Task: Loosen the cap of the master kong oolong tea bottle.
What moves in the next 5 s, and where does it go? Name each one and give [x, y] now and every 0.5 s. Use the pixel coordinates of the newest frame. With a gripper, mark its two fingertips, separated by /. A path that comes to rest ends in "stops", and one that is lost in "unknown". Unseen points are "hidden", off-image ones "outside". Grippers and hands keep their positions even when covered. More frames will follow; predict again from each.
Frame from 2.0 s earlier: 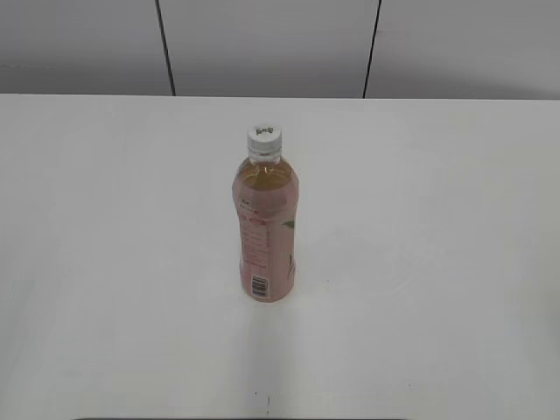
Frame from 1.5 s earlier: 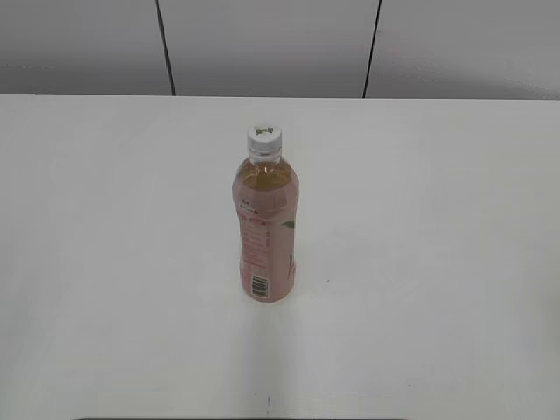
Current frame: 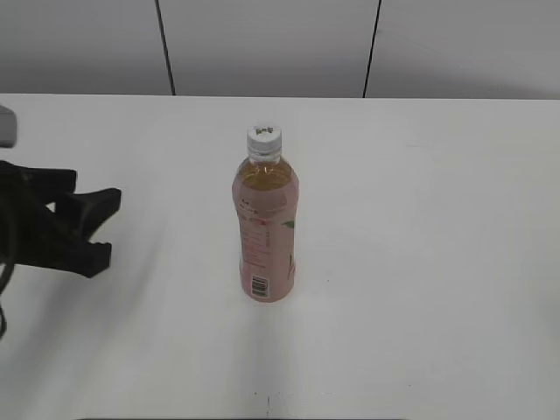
pink-labelled tea bottle: [266, 220] [266, 220] [266, 220] [266, 220] [266, 220] [266, 220] [267, 222] [259, 226] [261, 199] [256, 200] [256, 200]
white bottle cap: [264, 137] [264, 137] [264, 137] [264, 137] [264, 137] [264, 137] [263, 135] [261, 142] [282, 123] [285, 132] [286, 132]
robot's left gripper: [85, 187]/[115, 202] [159, 216]/[184, 233] [190, 214]/[222, 250] [218, 259]/[249, 293] [247, 217]/[279, 246] [266, 206]/[297, 231] [272, 217]/[293, 236] [262, 219]/[281, 243] [262, 194]/[279, 220] [256, 198]/[273, 225] [256, 198]/[272, 226]
robot's right gripper: outside outside outside outside outside outside outside outside [502, 120]/[530, 132] [324, 111]/[366, 133] [288, 92]/[326, 121]

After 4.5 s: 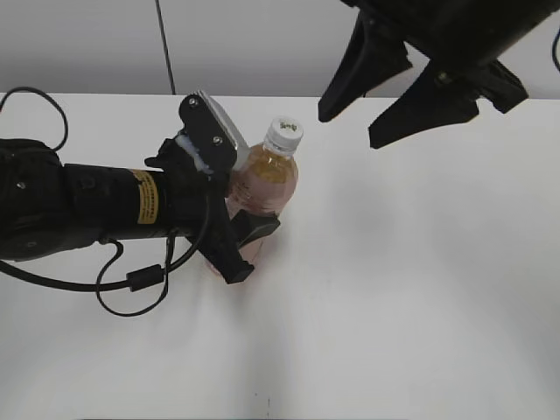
pink-labelled tea bottle: [255, 200] [256, 200] [257, 200] [257, 200] [257, 199] [257, 198] [256, 197] [257, 192] [269, 184] [284, 171] [283, 189]
white bottle cap: [285, 132] [286, 132] [287, 132] [288, 132] [286, 130] [285, 128] [283, 126] [283, 118] [331, 77] [408, 91] hidden
robot's left gripper: [256, 198]/[272, 225] [256, 198]/[272, 227] [257, 195]/[273, 224] [257, 195]/[273, 224] [257, 196]/[272, 224] [258, 196]/[273, 225] [259, 192]/[275, 220] [260, 188]/[276, 215] [271, 181]/[288, 209] [289, 163]/[309, 187] [286, 196]/[306, 218]
robot's right gripper: [322, 108]/[363, 131] [288, 92]/[326, 121] [272, 111]/[309, 138] [271, 119]/[305, 144] [278, 126]/[303, 140] [287, 141]/[300, 131] [291, 135]/[280, 111] [291, 127]/[272, 104] [340, 90]/[323, 63] [411, 100]/[420, 87] [437, 215]/[453, 206]

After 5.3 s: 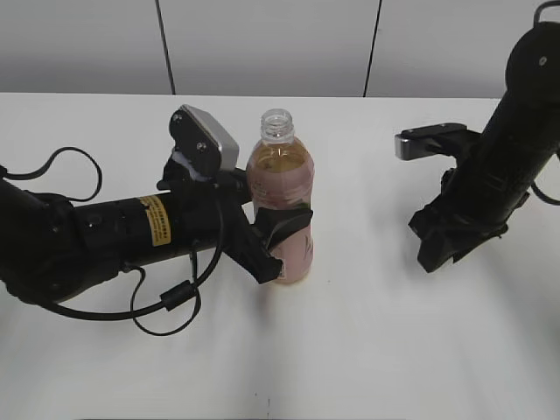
white bottle cap: hidden [434, 281] [427, 282] [423, 283] stops
robot's left gripper: [286, 195]/[306, 217] [285, 198]/[305, 220] [285, 205]/[305, 227] [286, 194]/[313, 223] [274, 207]/[302, 238] [239, 180]/[271, 214] [101, 111]/[142, 116] [49, 122]/[86, 121] [22, 120]/[57, 148] outside outside
robot's right gripper: [428, 266]/[444, 259] [423, 282]/[440, 276] [417, 281]/[443, 273] [413, 278]/[444, 269] [422, 248]/[455, 240] [446, 242]/[481, 233] [449, 240]/[484, 230] [449, 240]/[485, 232] [462, 253]/[499, 244] [531, 235]/outside outside

